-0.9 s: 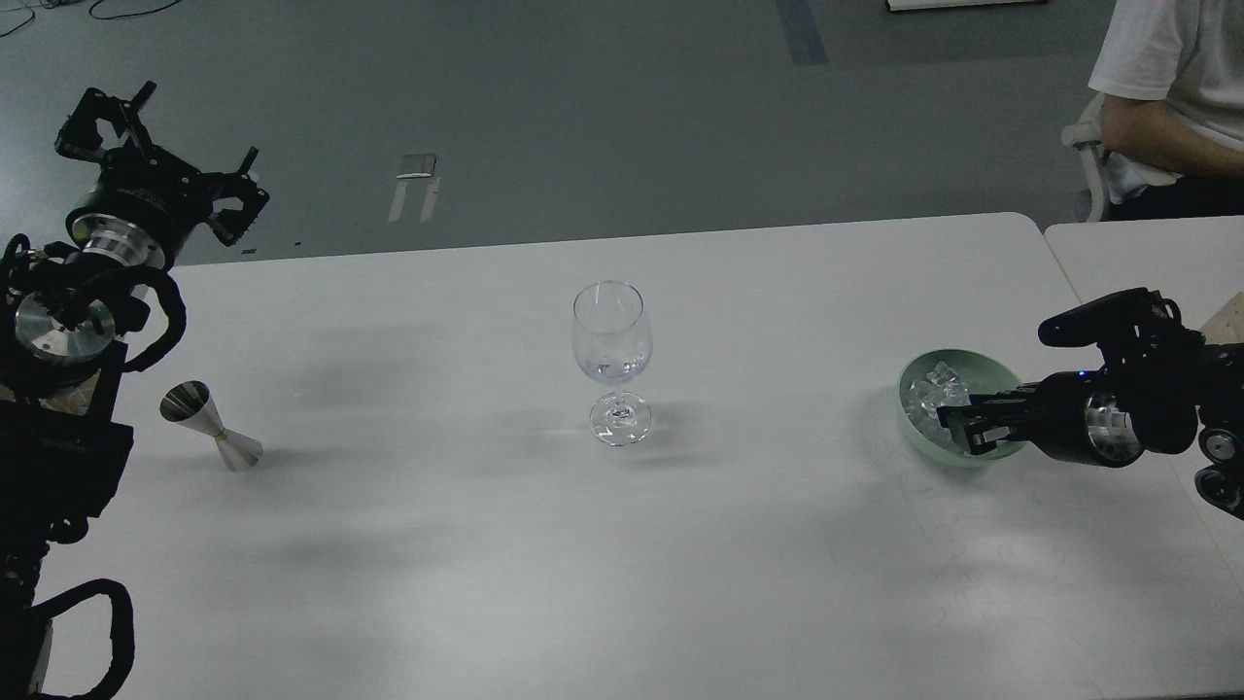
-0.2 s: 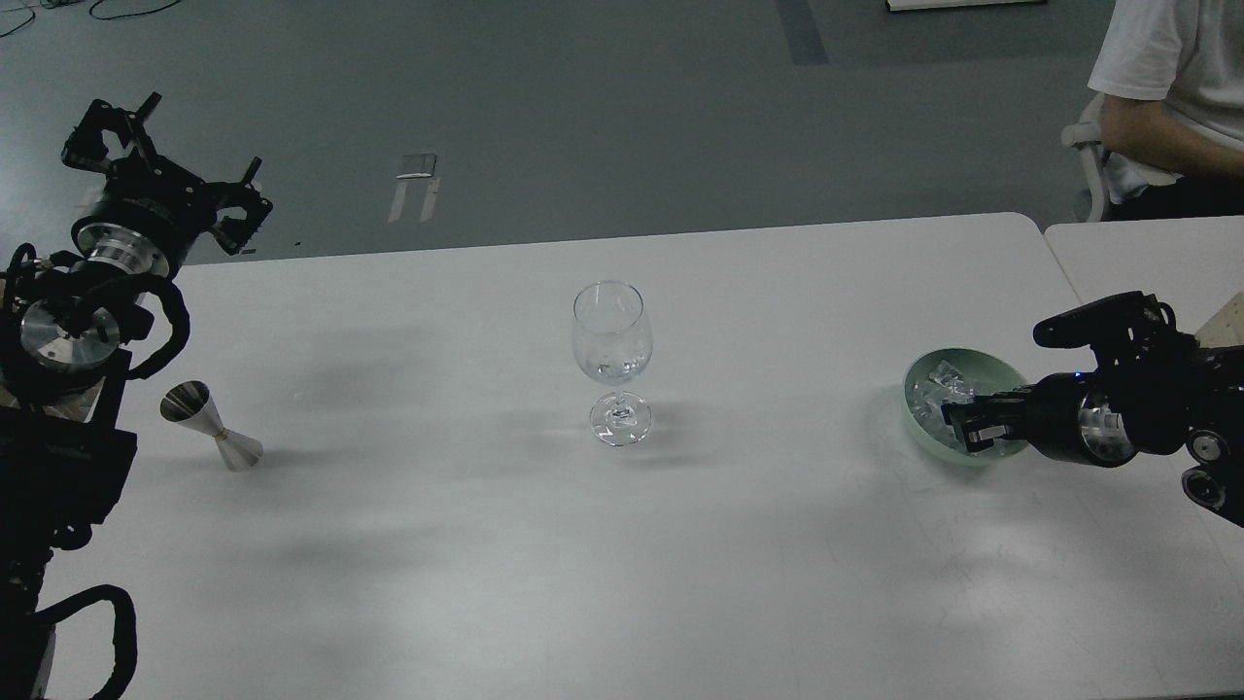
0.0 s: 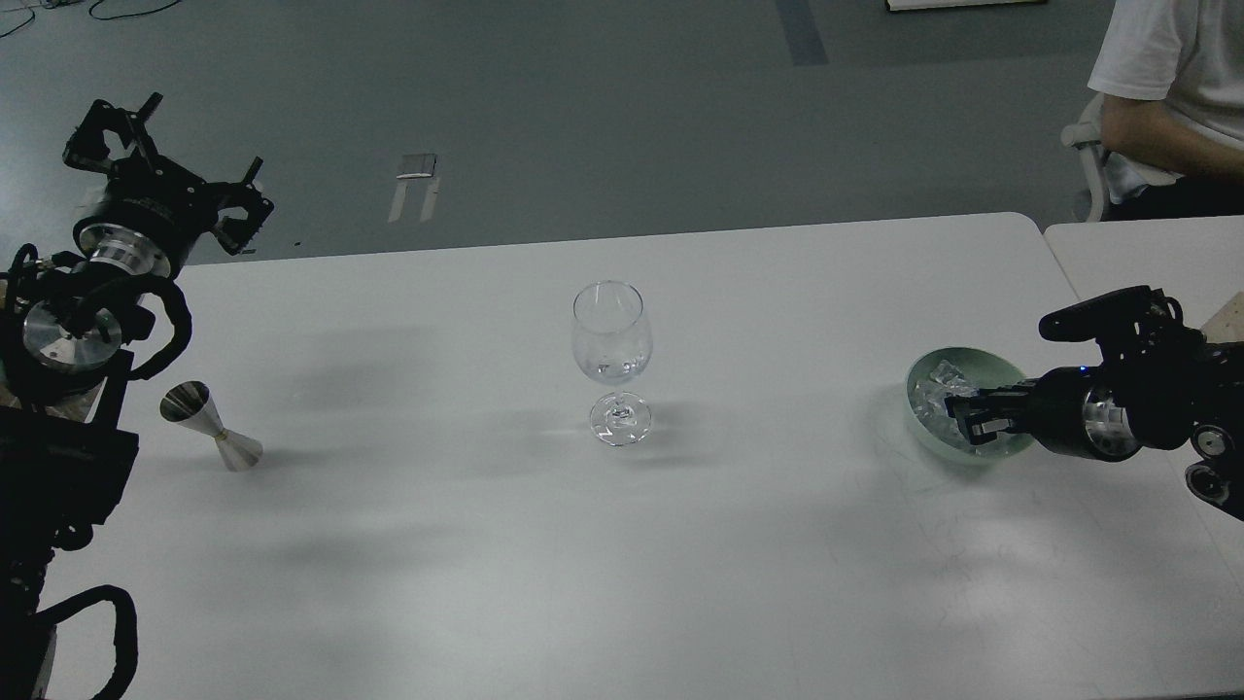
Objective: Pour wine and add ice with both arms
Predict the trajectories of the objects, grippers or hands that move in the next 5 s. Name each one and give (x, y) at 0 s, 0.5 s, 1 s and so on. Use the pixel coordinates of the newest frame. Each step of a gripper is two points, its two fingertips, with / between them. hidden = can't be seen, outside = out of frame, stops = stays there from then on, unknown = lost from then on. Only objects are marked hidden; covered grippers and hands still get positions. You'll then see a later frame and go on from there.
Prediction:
clear ice cube: (960, 399) (912, 298) (769, 208) (664, 209) (628, 237) (613, 236) (616, 234) (612, 329) (612, 361) stops
robot's left gripper: (157, 99)/(250, 157) (150, 96)/(244, 155) (147, 91)/(242, 150) (143, 90)/(238, 150) (140, 89)/(236, 149) (141, 91)/(237, 150) (136, 90)/(232, 150) (136, 83)/(233, 144) (136, 84)/(233, 145) (138, 88)/(234, 149) (149, 99)/(243, 158)
robot's right gripper: (959, 410)/(959, 410) (947, 355)/(947, 355) (764, 217)/(764, 217) (655, 222)/(655, 222) (620, 256)/(620, 256) (611, 250)/(611, 250) (600, 250)/(619, 249) (590, 249)/(640, 247) (580, 168)/(648, 179) outside/(739, 25) outside/(902, 8)

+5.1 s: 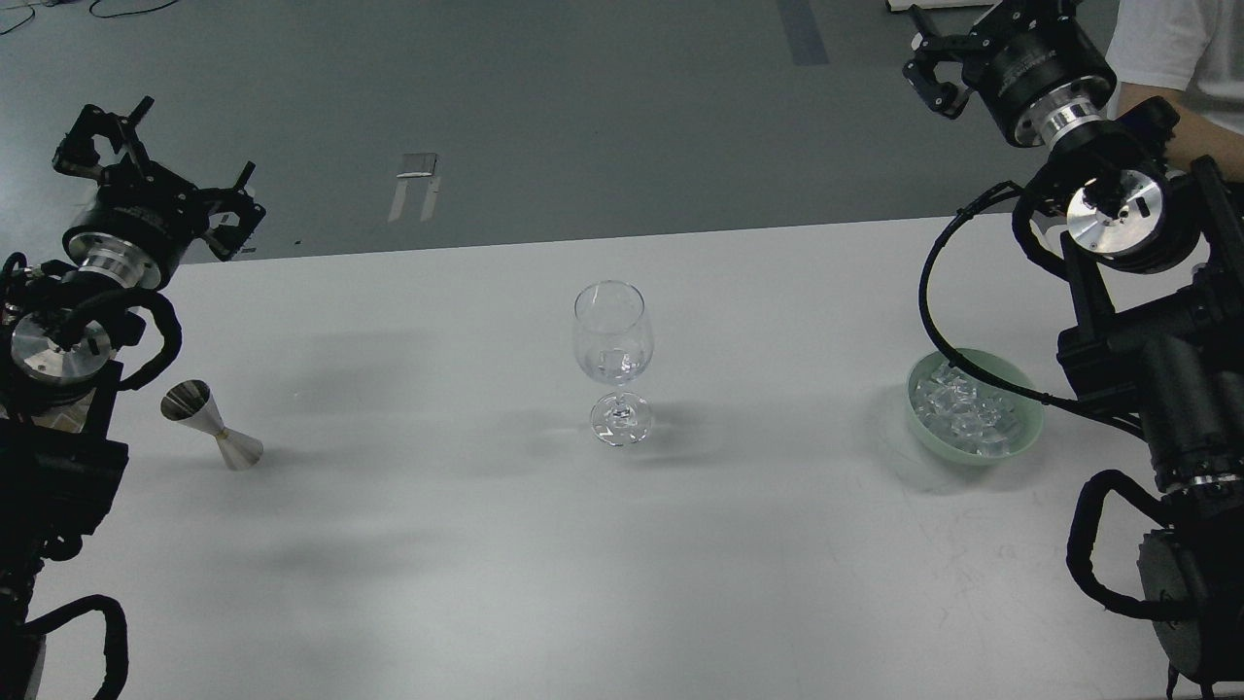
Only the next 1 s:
robot's left gripper: (148, 103)/(243, 162) (153, 116)/(248, 168) (242, 24)/(325, 92)
robot's right gripper: outside/(922, 10) outside outside

